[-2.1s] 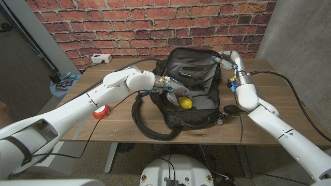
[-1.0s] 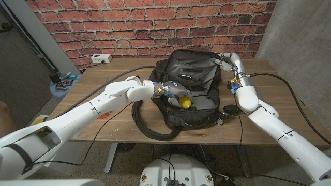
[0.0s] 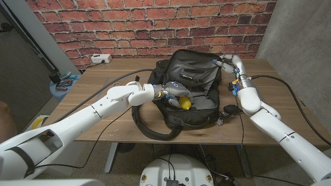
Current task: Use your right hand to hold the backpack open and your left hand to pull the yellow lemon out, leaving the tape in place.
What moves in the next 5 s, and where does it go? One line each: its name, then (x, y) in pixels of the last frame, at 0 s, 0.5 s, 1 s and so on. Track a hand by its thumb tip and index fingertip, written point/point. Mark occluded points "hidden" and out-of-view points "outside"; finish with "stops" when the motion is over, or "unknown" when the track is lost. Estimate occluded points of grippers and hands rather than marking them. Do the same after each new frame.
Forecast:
yellow lemon: (185, 103) (184, 102) (183, 97) (185, 97) (188, 96) (187, 95) (185, 94) (181, 93) (177, 92) (172, 90) (167, 87)
left robot hand: (180, 107)/(190, 100) (180, 106)/(190, 99) (179, 102)/(190, 96) (181, 102)/(192, 94) (184, 102)/(194, 94) (183, 101)/(194, 92) (180, 100)/(192, 91) (177, 100)/(188, 90) (174, 99)/(184, 88) (171, 98)/(179, 86) (167, 96)/(175, 83)
right robot hand: (213, 60)/(217, 58) (212, 61)/(217, 58) (211, 60)/(216, 58) (210, 60)/(215, 58) (209, 60)/(214, 57) (209, 60)/(214, 57) (209, 60)/(214, 57) (208, 58)/(213, 55) (207, 56)/(212, 53) stops

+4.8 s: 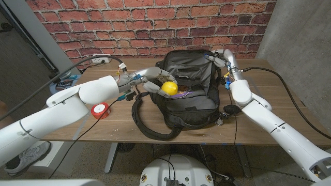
yellow lemon: (170, 88) (163, 86) (157, 84) (150, 82) (145, 80) (142, 76) (142, 72) (144, 68) stops
left robot hand: (169, 97)/(176, 84) (163, 94)/(170, 81) (157, 92)/(163, 79) (152, 90)/(157, 77) (147, 88)/(151, 75) (144, 84)/(147, 71) (145, 79)/(147, 67) (147, 75)/(149, 63) stops
right robot hand: (205, 56)/(210, 52) (205, 55)/(210, 52) (205, 55)/(211, 51) (207, 56)/(212, 53) (207, 57)/(213, 53) (207, 57)/(213, 54) (207, 59)/(212, 55) (207, 62)/(212, 59) (206, 67)/(211, 63) (208, 71)/(211, 67) (210, 75)/(211, 71)

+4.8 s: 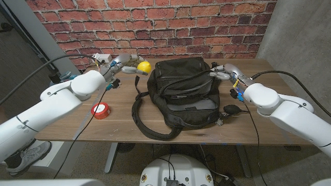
yellow lemon: (144, 67) (143, 69) (143, 68) (142, 68) (142, 67) (141, 66) (140, 66) (138, 65) (136, 66) (134, 67) (132, 67)
left robot hand: (147, 74)/(148, 63) (146, 75)/(147, 64) (146, 75)/(146, 64) (145, 74)/(145, 63) (145, 73)/(145, 62) (145, 73)/(144, 62) (144, 72)/(142, 61) (143, 71)/(140, 61) (141, 71)/(138, 61) (139, 72)/(136, 62) (137, 73)/(134, 63)
right robot hand: (209, 74)/(211, 70) (211, 78)/(211, 74) (212, 81)/(212, 77) (212, 84)/(213, 79) (213, 87)/(215, 82) (217, 89)/(217, 85) (220, 87)/(219, 83) (222, 84)/(221, 81) (223, 79)/(222, 76) (225, 70)/(224, 67) (227, 62)/(226, 58)

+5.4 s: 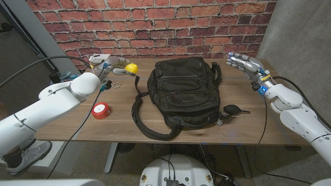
yellow lemon: (131, 69) (130, 73) (128, 77) (125, 81) (122, 83) (121, 85) (120, 87) (119, 88) (119, 89) (120, 91) (121, 91)
left robot hand: (136, 75)/(133, 64) (134, 79)/(132, 68) (131, 84)/(131, 72) (127, 87)/(128, 75) (124, 90)/(125, 78) (123, 91)/(124, 81) (121, 93)/(123, 83) (119, 94)/(123, 84) (119, 95)/(123, 85) (120, 96)/(124, 86) (122, 97)/(124, 87)

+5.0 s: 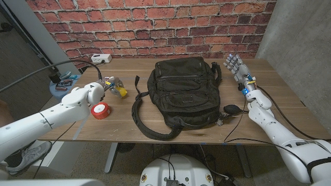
left robot hand: (122, 97)/(124, 87) (123, 97)/(124, 87) (124, 96)/(124, 86) (124, 95)/(124, 86) (124, 94)/(124, 86) (124, 94)/(125, 86) (125, 92)/(125, 85) (127, 89)/(127, 82) (130, 85)/(129, 78) (133, 80)/(131, 75) (135, 75)/(132, 71)
right robot hand: (228, 58)/(230, 55) (228, 59)/(230, 56) (228, 60)/(231, 56) (228, 60)/(230, 57) (228, 61)/(230, 57) (227, 61)/(229, 58) (225, 60)/(228, 57) (223, 59)/(225, 56) (223, 59)/(225, 55) stops

